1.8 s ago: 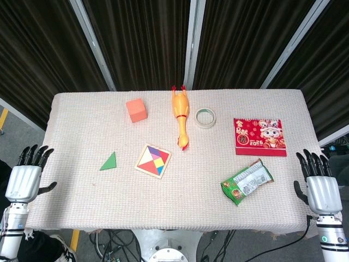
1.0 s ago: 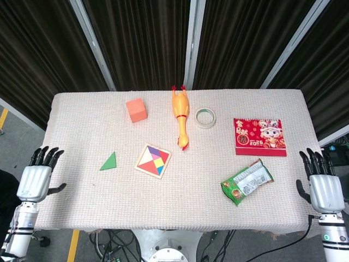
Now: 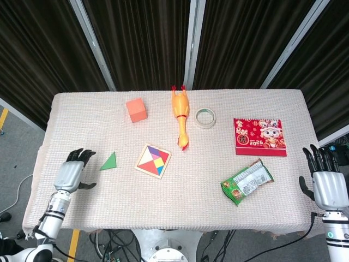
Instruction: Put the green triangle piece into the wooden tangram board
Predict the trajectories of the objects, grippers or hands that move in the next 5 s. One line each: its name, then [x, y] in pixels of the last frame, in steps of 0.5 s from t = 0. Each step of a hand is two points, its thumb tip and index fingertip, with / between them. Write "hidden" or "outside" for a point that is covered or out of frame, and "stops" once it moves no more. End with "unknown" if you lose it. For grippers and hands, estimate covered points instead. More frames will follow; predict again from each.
green triangle piece: [110, 163] [110, 163] [110, 163] [110, 163] [110, 163] [110, 163] [110, 162] [109, 162] [111, 159] [127, 157] [137, 156]
left robot hand: [96, 184]/[95, 152] [106, 178]/[104, 153] [116, 171]/[109, 155] [118, 168]/[108, 155] [118, 171]/[107, 156] [118, 172]/[109, 156] [117, 170]/[109, 156] [116, 168]/[109, 157] [115, 166]/[111, 153] [129, 164]/[127, 150] [138, 164]/[137, 150]

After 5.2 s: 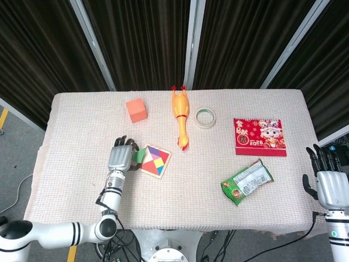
green triangle piece: [139, 157] [145, 157] [145, 157] [144, 157] [143, 157] [143, 155] [143, 154] [144, 155] [146, 156] stops
left robot hand: [140, 164]/[139, 150] [145, 165]/[144, 151] [145, 165]/[144, 151] [145, 165]/[143, 151] [144, 165]/[142, 151] [145, 163]/[141, 150] [146, 162]/[141, 149] [147, 163]/[142, 150] [149, 164]/[143, 152] [152, 162]/[144, 151] [153, 163]/[146, 145]

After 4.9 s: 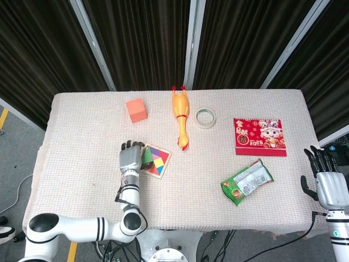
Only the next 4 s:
left robot hand: [153, 162]/[145, 145] [152, 167]/[152, 144] [151, 166]/[154, 141] [149, 164]/[152, 139] [151, 163]/[153, 138] [155, 155]/[157, 129] [155, 152]/[155, 127] [149, 151]/[149, 124] [151, 152]/[150, 125]

